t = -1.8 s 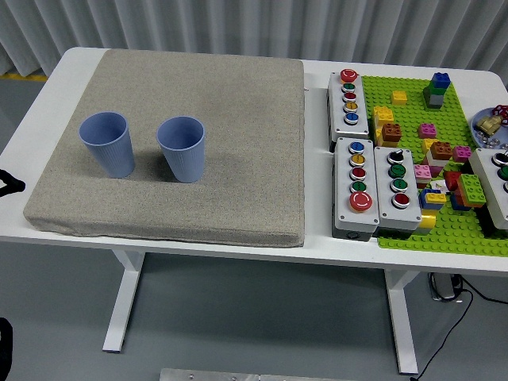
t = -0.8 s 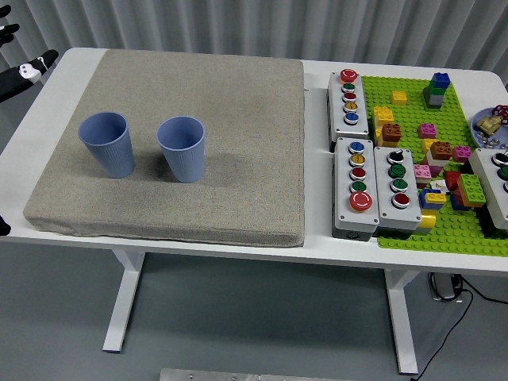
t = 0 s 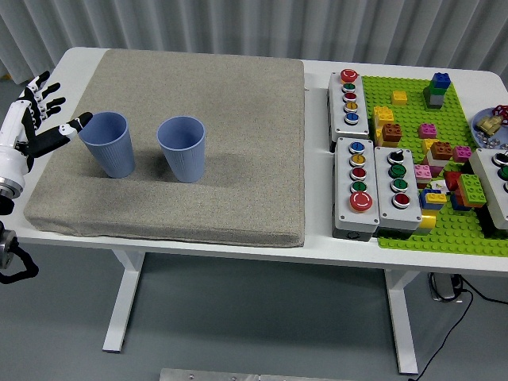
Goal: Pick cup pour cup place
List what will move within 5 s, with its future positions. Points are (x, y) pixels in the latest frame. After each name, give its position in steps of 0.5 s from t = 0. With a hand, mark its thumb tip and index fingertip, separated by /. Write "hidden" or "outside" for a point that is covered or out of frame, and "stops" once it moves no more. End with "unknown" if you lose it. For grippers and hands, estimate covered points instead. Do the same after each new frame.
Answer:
white and black robot hand: (90, 115)/(48, 73) (99, 131)/(63, 87) (101, 145)/(65, 102) (103, 157)/(69, 118) (113, 165)/(80, 130) (121, 160)/(85, 126) (125, 155)/(89, 124) (129, 156)/(94, 126) (133, 156)/(98, 128) (134, 154)/(102, 129) (135, 153)/(105, 129)

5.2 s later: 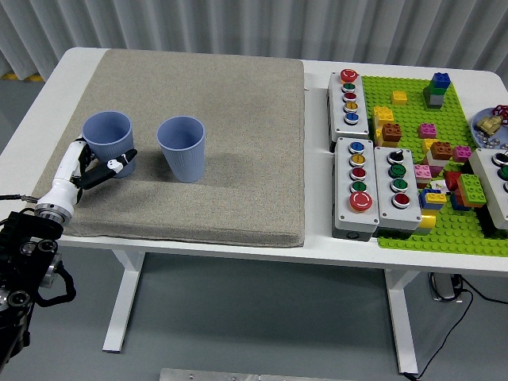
blue plastic cup: (112, 144) (111, 144) (111, 145) (111, 146) (110, 142) (110, 138) (112, 135) (110, 120) (117, 103) (126, 99) (139, 99)
white and black robot hand: (136, 152)/(106, 129) (133, 151)/(108, 129) (133, 149)/(109, 129) (133, 148)/(109, 129) (132, 145)/(108, 125) (133, 143)/(109, 122) (136, 140)/(110, 118) (135, 126)/(107, 101) (141, 121)/(112, 81) (148, 125)/(127, 71) (158, 127)/(144, 71)

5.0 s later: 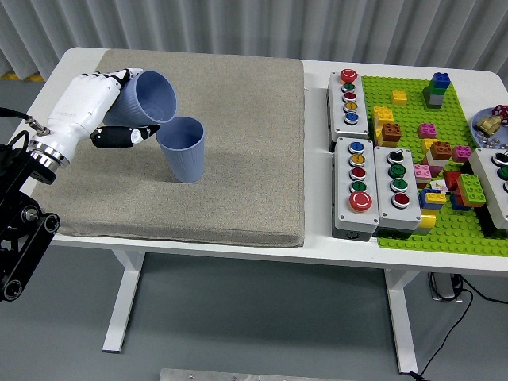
white and black robot hand: (158, 127)/(144, 71) (156, 130)/(146, 74) (156, 129)/(150, 72) (156, 128)/(154, 72) (155, 130)/(155, 76) (155, 133)/(156, 79) stops

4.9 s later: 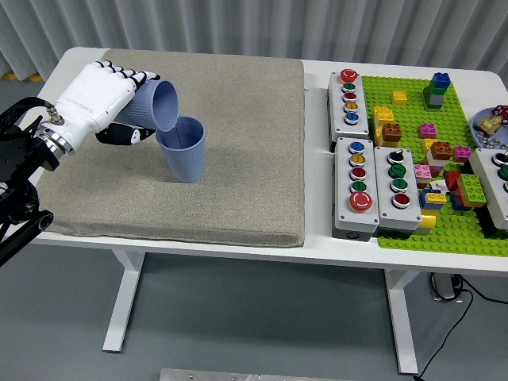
white and black robot hand: (155, 130)/(159, 77) (155, 129)/(160, 77) (154, 121)/(157, 67) (152, 124)/(156, 70) (152, 123)/(155, 69) (151, 122)/(154, 69) (153, 126)/(157, 72) (154, 128)/(158, 74) stops

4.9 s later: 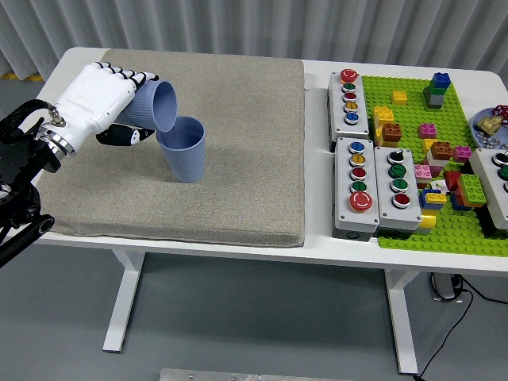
blue plastic cup: (143, 104) (146, 98) (135, 99) (125, 106) (132, 120) (121, 123) (116, 132) (115, 138) (118, 138) stops
white and black robot hand: (154, 130)/(157, 78) (159, 125)/(160, 70) (153, 117)/(141, 74) (148, 113)/(122, 84) (154, 121)/(126, 102) (143, 122)/(113, 107) (138, 131)/(108, 116) (137, 137)/(108, 122) (140, 138)/(112, 122) (143, 141)/(114, 123) (145, 145)/(114, 124)

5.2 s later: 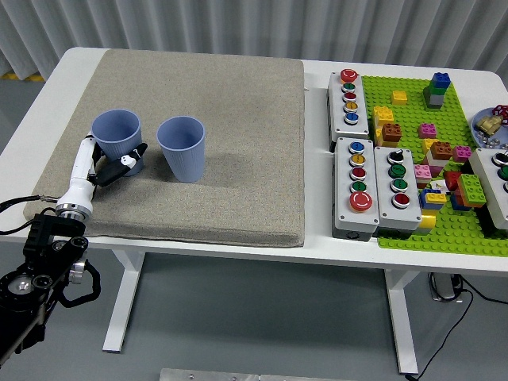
white and black robot hand: (146, 145)/(113, 124) (147, 150)/(110, 124) (140, 155)/(100, 124) (113, 128)/(75, 96) (59, 54)/(29, 28) (19, 6)/(3, 0) (11, 0)/(0, 0) outside outside outside outside

